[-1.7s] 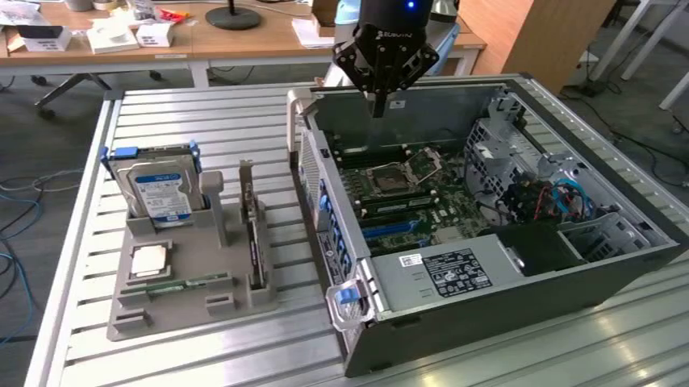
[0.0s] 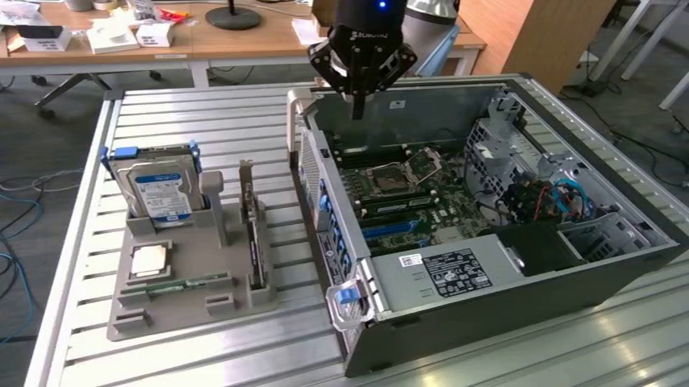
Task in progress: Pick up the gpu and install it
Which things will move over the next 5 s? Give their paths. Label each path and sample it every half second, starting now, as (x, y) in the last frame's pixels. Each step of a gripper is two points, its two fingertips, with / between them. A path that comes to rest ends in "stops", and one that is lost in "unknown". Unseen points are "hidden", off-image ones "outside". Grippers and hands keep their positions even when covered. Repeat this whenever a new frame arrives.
gripper: (354, 114)/(354, 114) (341, 116)/(340, 116) (328, 117)/(328, 117) (316, 119)/(315, 119) (305, 120)/(304, 120) (294, 122)/(293, 122) (284, 123)/(283, 123) (274, 124)/(274, 124) (264, 126)/(263, 126) (255, 127)/(255, 127) (251, 127)/(250, 127)

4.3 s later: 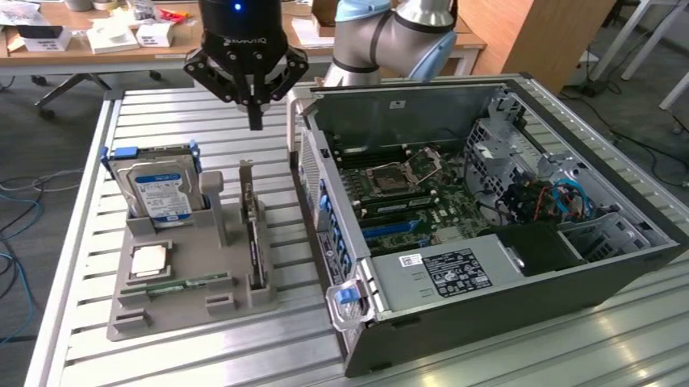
gripper: (258, 126)/(258, 126) (252, 127)/(251, 127) (251, 127)/(250, 127) (251, 128)/(250, 128) (251, 131)/(250, 131) (251, 137)/(250, 137) (250, 143)/(250, 143) (249, 149)/(248, 149) (248, 154)/(248, 154) (247, 159)/(247, 159) (246, 162)/(245, 162)

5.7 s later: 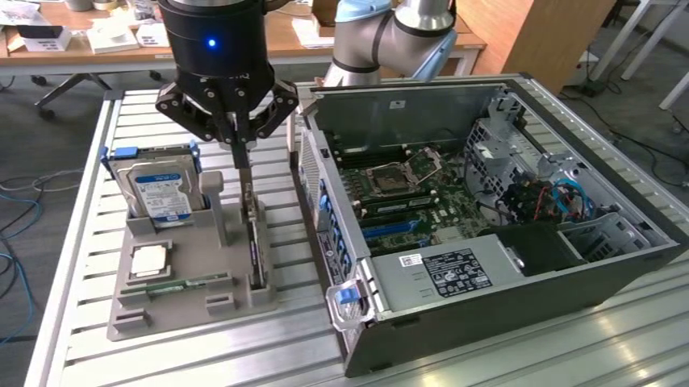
gripper: (244, 164)/(244, 164) (244, 164)/(244, 164) (244, 164)/(244, 164) (250, 164)/(238, 165) (259, 163)/(228, 165) (264, 162)/(224, 165) (264, 168)/(225, 170) (265, 173)/(226, 176) (265, 179)/(227, 181) (266, 184)/(228, 187) (266, 189)/(229, 192)

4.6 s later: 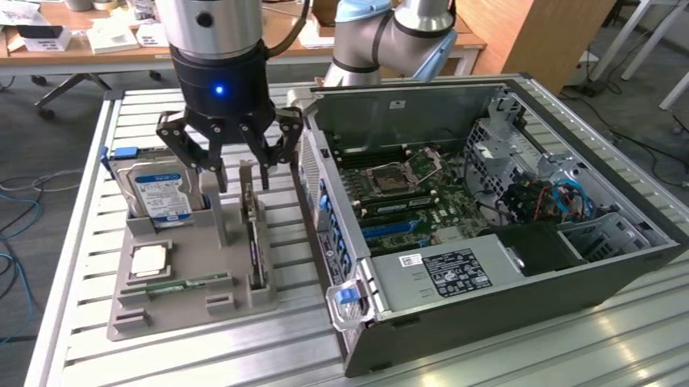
gripper: (266, 185)/(228, 188) (266, 190)/(229, 193) (267, 195)/(230, 198) (267, 200)/(231, 203) (268, 206)/(233, 209) (268, 212)/(234, 215) (269, 216)/(235, 219) (269, 219)/(235, 222) stops

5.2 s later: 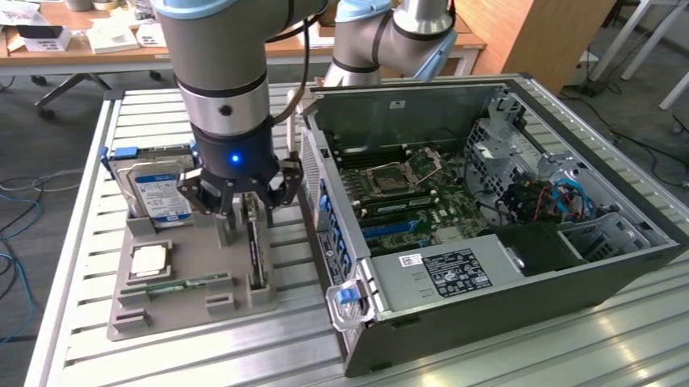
gripper: (271, 221)/(238, 226) (271, 225)/(238, 230) (271, 229)/(239, 234) (272, 232)/(240, 237) (272, 235)/(241, 240) stops

